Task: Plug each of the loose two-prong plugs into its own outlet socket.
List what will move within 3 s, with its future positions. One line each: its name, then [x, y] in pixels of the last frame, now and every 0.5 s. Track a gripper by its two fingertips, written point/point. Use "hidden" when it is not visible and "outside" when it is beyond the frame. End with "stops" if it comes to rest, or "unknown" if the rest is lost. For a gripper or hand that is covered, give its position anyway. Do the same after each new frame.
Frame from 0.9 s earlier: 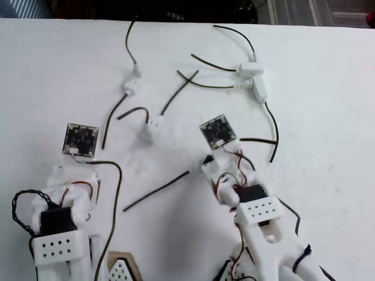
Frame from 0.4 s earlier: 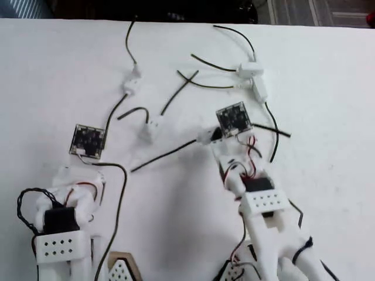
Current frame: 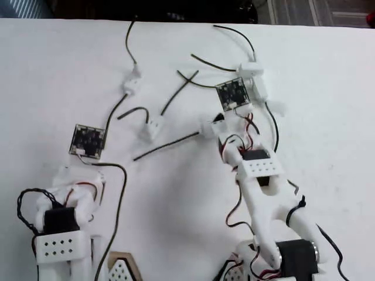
left gripper: [85, 174]/[93, 175] [85, 174]/[93, 175] [82, 175]/[91, 176] [91, 179]/[100, 181] [97, 182]/[105, 185] [103, 186]/[111, 189] [106, 188]/[114, 191]
right gripper: [220, 114]/[230, 115] [217, 126]/[229, 123] [221, 157]/[231, 157] [220, 163]/[227, 163] [221, 176]/[228, 175] [223, 189]/[229, 188] [223, 197]/[230, 196]

